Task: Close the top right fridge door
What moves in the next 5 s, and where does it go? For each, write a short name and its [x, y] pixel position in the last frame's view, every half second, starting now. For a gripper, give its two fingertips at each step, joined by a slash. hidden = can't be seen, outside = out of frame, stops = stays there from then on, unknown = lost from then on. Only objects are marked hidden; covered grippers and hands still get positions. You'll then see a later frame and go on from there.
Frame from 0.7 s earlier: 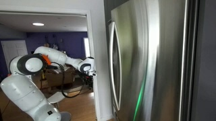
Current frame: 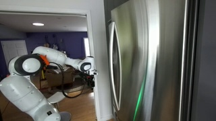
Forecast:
stainless steel fridge door: [148, 61] [148, 61] [148, 61] [148, 61] [148, 61] [148, 61] [149, 61] [149, 61] [150, 61] [152, 61] [153, 61]
gripper: [92, 89]/[89, 86] [98, 85]/[94, 83] [98, 85]/[94, 83] [102, 81]/[97, 82] [108, 76]/[103, 79] [114, 73]/[108, 77] [115, 72]/[108, 76] [118, 70]/[112, 74] [122, 68]/[116, 72] [125, 67]/[119, 70] [130, 67]/[123, 69]

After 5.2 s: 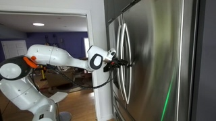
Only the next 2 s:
gripper: [130, 67]/[123, 69] [129, 66]/[123, 67] [124, 63]/[118, 65] [114, 61]/[108, 63] [105, 58]/[100, 61]

